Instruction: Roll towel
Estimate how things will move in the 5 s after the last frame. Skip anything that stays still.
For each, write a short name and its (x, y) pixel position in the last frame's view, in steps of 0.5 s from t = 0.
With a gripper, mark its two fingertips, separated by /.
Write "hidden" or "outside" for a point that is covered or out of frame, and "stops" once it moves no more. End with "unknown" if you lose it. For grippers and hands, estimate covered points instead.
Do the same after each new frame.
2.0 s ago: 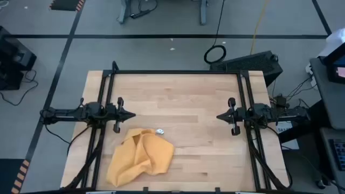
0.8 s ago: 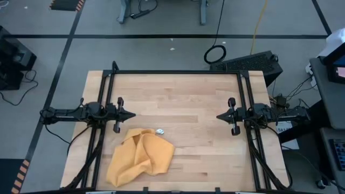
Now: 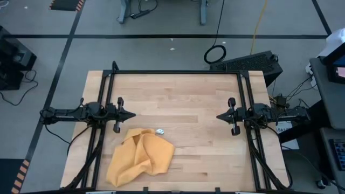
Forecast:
orange towel: (140, 156) (140, 156) (140, 156) (140, 156) (140, 156) (140, 156) (140, 156) (140, 156) (141, 152) (143, 145) (146, 138)
robot's left gripper: (136, 115)/(136, 116) (136, 115)/(136, 116) (136, 115)/(136, 116) (136, 115)/(136, 115) (128, 101)/(128, 101) (128, 95)/(128, 95) (135, 112)/(135, 115) (137, 127)/(138, 135) (137, 129)/(137, 136) (141, 122)/(141, 123) (149, 104)/(149, 105)
robot's right gripper: (216, 117)/(216, 117) (216, 117)/(216, 117) (216, 117)/(216, 117) (216, 117)/(216, 117) (216, 116)/(216, 116) (216, 117)/(216, 117) (216, 116)/(216, 116) (216, 116)/(216, 116) (215, 117)/(215, 117) (216, 112)/(216, 112) (209, 111)/(209, 111)

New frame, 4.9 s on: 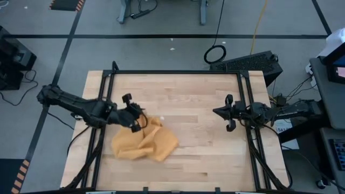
orange towel: (145, 140) (151, 130) (157, 121) (161, 113) (162, 112) (162, 112) (163, 112) (164, 112) (164, 110) (164, 108) (166, 111)
robot's left gripper: (146, 109)/(146, 109) (156, 91)/(156, 91) (157, 87)/(157, 87) (157, 82)/(157, 83) (157, 81)/(157, 81) (157, 81)/(157, 82) (157, 82)/(157, 82) (158, 85)/(158, 86) (156, 82)/(156, 82) (156, 82)/(156, 82) (157, 88)/(157, 88)
robot's right gripper: (212, 110)/(212, 110) (191, 120)/(191, 116) (180, 129)/(181, 125) (183, 143)/(183, 138) (163, 139)/(165, 129) (143, 135)/(145, 127) (140, 125)/(142, 119) (148, 125)/(148, 125) (161, 135)/(161, 131) (163, 121)/(164, 118) (176, 129)/(176, 129)

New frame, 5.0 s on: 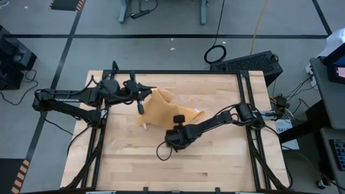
orange towel: (166, 111) (168, 112) (169, 111) (169, 110) (170, 110) (172, 111) (180, 116) (187, 122) (189, 123) (187, 120) (180, 109)
robot's left gripper: (157, 88)/(157, 88) (155, 97)/(155, 97) (153, 97)/(153, 97) (154, 109)/(154, 109) (163, 111)/(163, 111) (163, 114)/(163, 114) (160, 117)/(161, 120) (164, 121)/(165, 127) (166, 116)/(167, 122) (163, 112)/(164, 113) (148, 75)/(148, 75)
robot's right gripper: (176, 129)/(176, 129) (183, 133)/(183, 133) (182, 124)/(182, 121) (182, 120)/(183, 116) (163, 129)/(167, 121) (171, 116)/(171, 116) (193, 124)/(193, 123) (206, 120)/(206, 120) (210, 124)/(210, 124) (208, 117)/(208, 117) (203, 97)/(203, 97)

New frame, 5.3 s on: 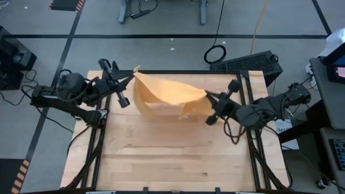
orange towel: (174, 96) (179, 120) (181, 129) (179, 132) (178, 131) (176, 128) (173, 125) (170, 122) (169, 120) (169, 119) (167, 116)
robot's left gripper: (138, 72)/(138, 73) (152, 112)/(152, 112) (152, 140)/(152, 140) (145, 139)/(145, 139) (144, 135)/(144, 135) (140, 120)/(140, 120) (138, 99)/(138, 104) (130, 99)/(135, 109) (149, 121)/(152, 134) (173, 140)/(173, 152) (168, 136)/(168, 139)
robot's right gripper: (204, 93)/(204, 93) (207, 138)/(207, 138) (204, 152)/(204, 152) (213, 170)/(213, 163) (213, 178)/(215, 171) (208, 170)/(209, 168) (212, 161)/(213, 158) (213, 140)/(214, 138) (214, 137)/(215, 134) (211, 135)/(215, 130) (207, 135)/(210, 132)

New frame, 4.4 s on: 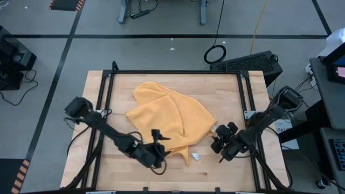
orange towel: (169, 120) (167, 116) (165, 113) (165, 116) (165, 120) (165, 122) (165, 122) (166, 126) (169, 134) (171, 135) (171, 136)
robot's left gripper: (171, 139)/(172, 151) (171, 139)/(172, 144) (157, 129)/(158, 130) (144, 119)/(145, 122) (141, 140)/(142, 146) (152, 169)/(151, 175) (153, 163)/(151, 168) (149, 170)/(149, 170) (146, 167)/(146, 167) (146, 159)/(146, 159) (146, 159)/(146, 160)
robot's right gripper: (212, 136)/(216, 132) (208, 135)/(211, 131) (204, 141)/(204, 141) (205, 155)/(205, 155) (208, 153)/(208, 153) (209, 157)/(209, 157) (209, 158)/(209, 157) (210, 165)/(210, 164) (214, 175)/(214, 169) (216, 180)/(216, 173) (216, 178)/(216, 177)

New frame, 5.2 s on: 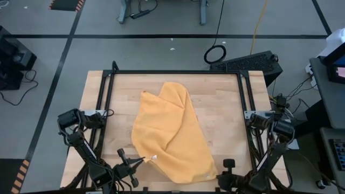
orange towel: (172, 136) (176, 133) (179, 130) (179, 125) (179, 120) (180, 122) (184, 128) (189, 133) stops
robot's left gripper: (145, 158)/(146, 158) (156, 144)/(157, 145) (165, 152)/(165, 152) (164, 124)/(164, 124) (170, 110)/(170, 110) (168, 130)/(168, 131) (168, 136)/(168, 137) (170, 157)/(170, 157) (168, 155)/(168, 155) (149, 139)/(156, 139) (146, 107)/(153, 106)
robot's right gripper: (217, 176)/(217, 176) (217, 152)/(217, 152) (219, 139)/(219, 139) (217, 121)/(217, 121) (223, 114)/(223, 114) (226, 130)/(226, 130) (242, 143)/(242, 143) (249, 141)/(249, 141) (244, 133)/(244, 133) (243, 133)/(243, 133) (242, 134)/(242, 134)

